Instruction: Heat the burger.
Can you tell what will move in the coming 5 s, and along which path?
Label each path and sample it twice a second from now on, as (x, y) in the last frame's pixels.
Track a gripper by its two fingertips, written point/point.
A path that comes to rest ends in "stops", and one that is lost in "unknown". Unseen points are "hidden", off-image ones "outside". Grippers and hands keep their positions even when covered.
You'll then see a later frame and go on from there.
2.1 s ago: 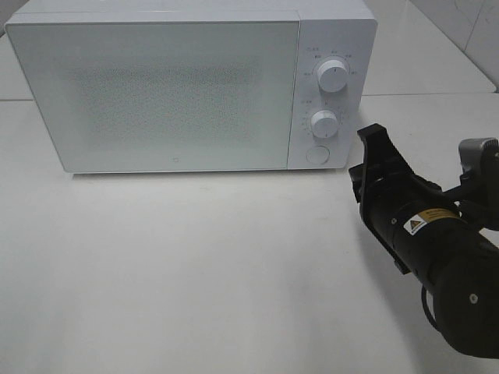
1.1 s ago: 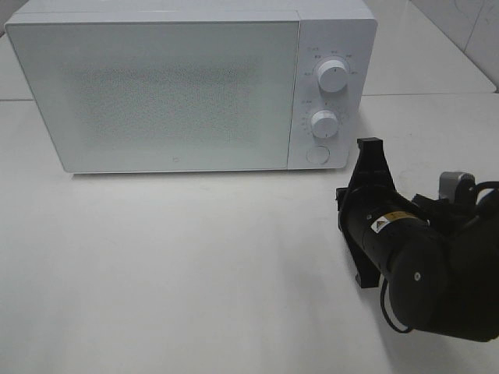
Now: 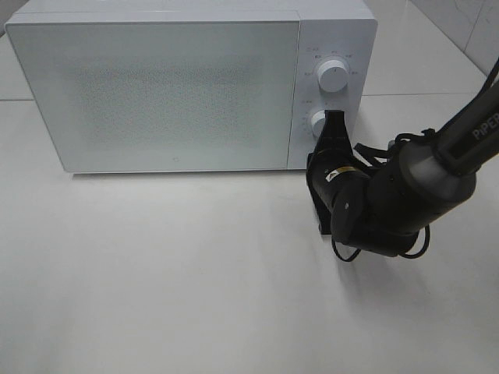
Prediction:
white microwave door: (160, 97) (160, 97) (160, 97) (139, 130) (123, 153) (113, 161) (109, 164) stops
right gripper: (313, 156)/(315, 164) (313, 153)/(315, 161) (315, 152)/(317, 158) (314, 152)/(316, 158) (314, 151)/(316, 158) (314, 148)/(316, 156) (318, 160)/(321, 171) (318, 174)/(328, 189) (314, 182)/(333, 204) (309, 190)/(338, 219) (326, 203)/(360, 230)

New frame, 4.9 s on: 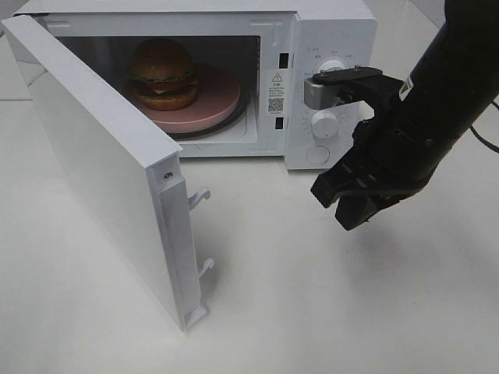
burger: (163, 74) (163, 74) (163, 74) (163, 74) (163, 74) (163, 74) (163, 74) (163, 74) (163, 74) (163, 74) (183, 69)
pink plate: (180, 98) (180, 98) (180, 98) (180, 98) (180, 98) (180, 98) (180, 98) (180, 98) (180, 98) (180, 98) (193, 97)
right gripper: (319, 198)/(346, 227) (352, 224)/(413, 245) (355, 195)/(421, 218) (293, 177)/(346, 189) (273, 194)/(314, 206) (245, 165)/(277, 175) (225, 151)/(251, 160) (215, 150)/(237, 159) (221, 148)/(240, 156) (214, 148)/(234, 160) (213, 127)/(222, 136)

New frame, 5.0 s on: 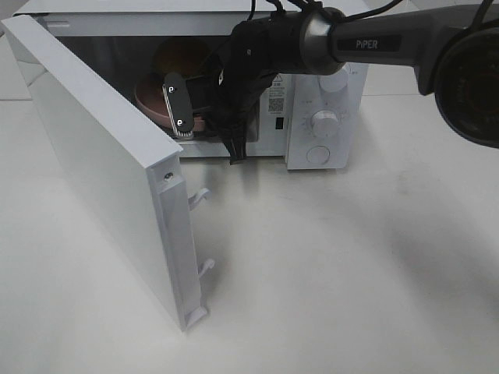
burger: (183, 69) (178, 80) (182, 91) (188, 102) (194, 113) (234, 126) (282, 139) (320, 150) hidden hidden hidden
pink plate: (193, 97) (189, 106) (196, 117) (205, 130) (213, 142) (258, 162) (312, 183) (368, 197) (437, 186) (491, 178) hidden
right gripper: (213, 127)/(222, 136) (208, 133)/(216, 142) (220, 141)/(226, 151) (235, 149)/(242, 160) (251, 158)/(257, 170) (300, 190)/(307, 203) (358, 227)/(367, 243) (405, 257)/(415, 274) outside outside outside

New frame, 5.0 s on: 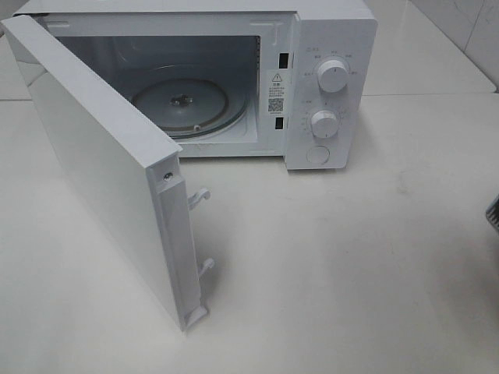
pink plate: hidden hidden hidden (497, 295) (493, 273) stops
right gripper: outside (479, 288)/(491, 300) (474, 301)/(490, 307) (459, 312)/(488, 305) (444, 289)/(480, 281) (468, 284)/(497, 296) outside outside outside outside outside

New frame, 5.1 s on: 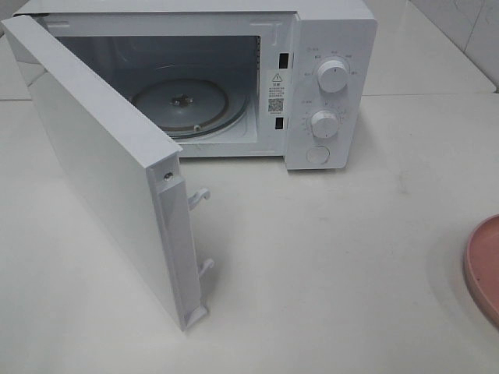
white microwave door: (109, 164) (109, 164) (109, 164) (109, 164) (109, 164) (109, 164) (109, 164) (132, 139) (160, 108) (161, 102) (160, 97)
left gripper: outside outside outside outside outside outside (30, 117)/(39, 122) (84, 108)/(93, 112) (151, 96)/(161, 100) (195, 90)/(205, 94) (228, 91)/(238, 95)

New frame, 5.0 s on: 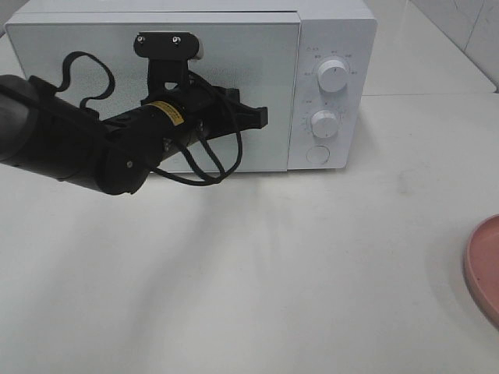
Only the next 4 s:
left gripper: (228, 91)/(238, 95) (237, 94)/(248, 103) (201, 130)/(230, 155) (66, 193)/(154, 209) outside outside outside outside outside

